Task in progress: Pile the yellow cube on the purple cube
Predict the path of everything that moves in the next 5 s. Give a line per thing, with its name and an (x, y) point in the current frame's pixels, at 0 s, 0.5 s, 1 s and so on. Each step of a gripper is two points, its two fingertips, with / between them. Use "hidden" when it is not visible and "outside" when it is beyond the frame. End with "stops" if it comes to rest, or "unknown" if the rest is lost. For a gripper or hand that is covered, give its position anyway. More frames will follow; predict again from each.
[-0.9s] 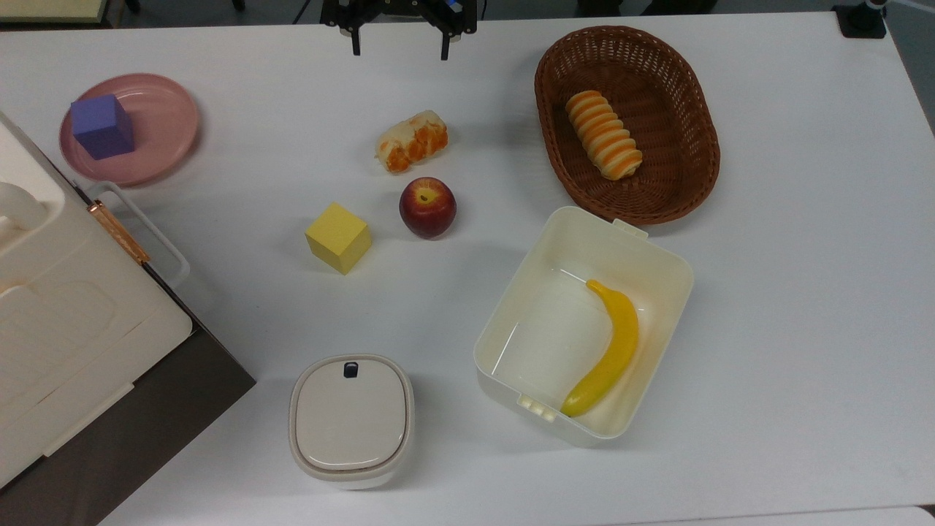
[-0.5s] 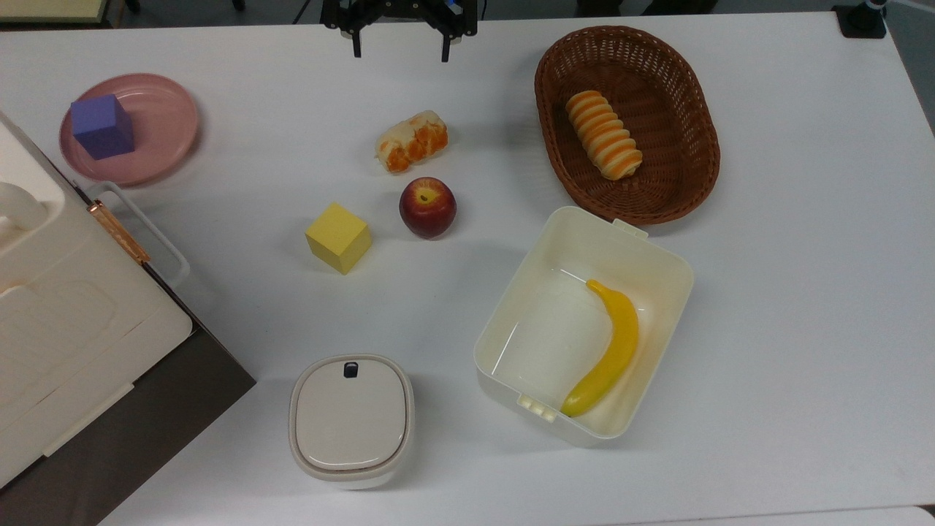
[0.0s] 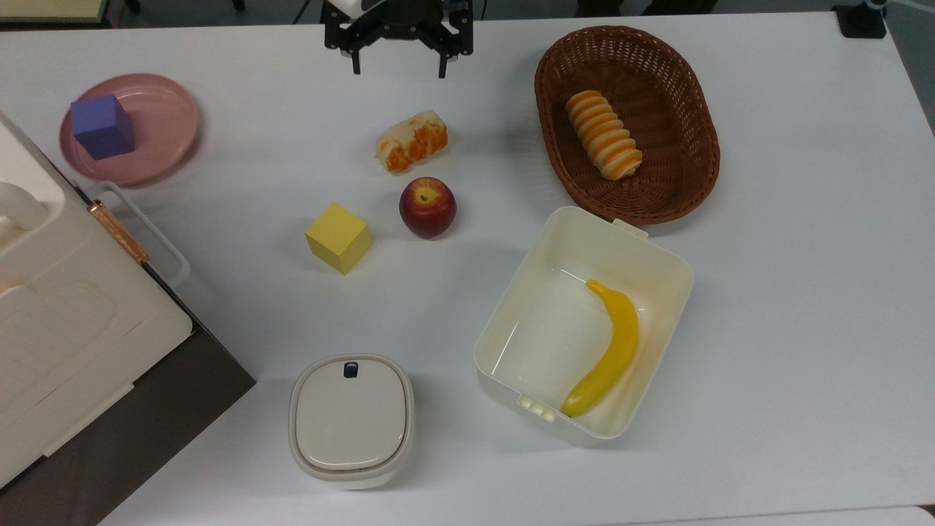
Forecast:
yellow cube: (337, 238) (337, 238) (337, 238) (337, 238) (336, 240) (327, 241) (326, 241) (326, 241) (326, 242) (326, 249) (234, 204)
gripper: (361, 66)/(439, 70) (330, 86)/(405, 99) (290, 153)/(348, 187) (306, 202)/(354, 240) (321, 222)/(350, 245) (289, 218)/(314, 229) (194, 181)/(229, 191) (241, 189)/(302, 212) (307, 223)/(363, 248) (318, 247)/(352, 262) (224, 209)/(263, 218)

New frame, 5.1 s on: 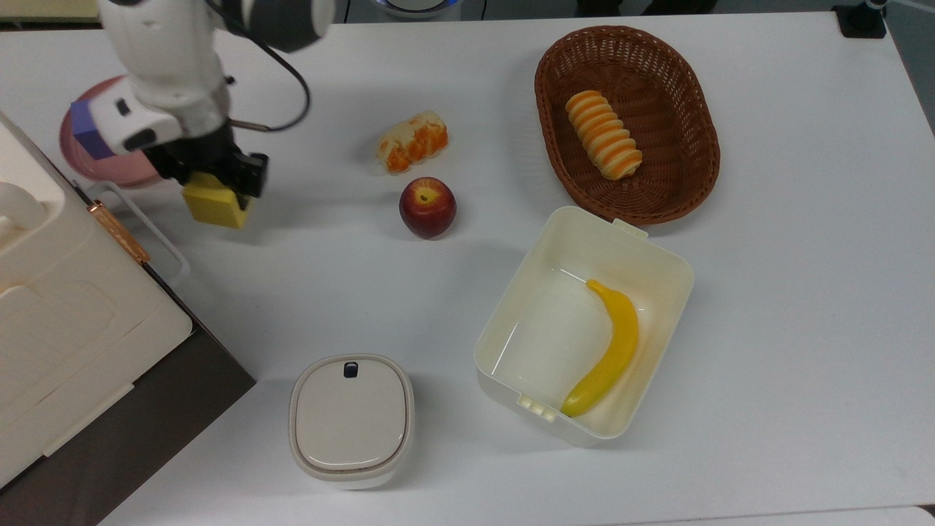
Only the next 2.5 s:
yellow cube: (218, 196) (125, 141) (86, 101) stops
gripper: (206, 198)/(246, 207) (112, 143)/(153, 149) (66, 95)/(107, 99) (48, 82)/(100, 88) (33, 76)/(100, 84) (71, 89)/(141, 106)

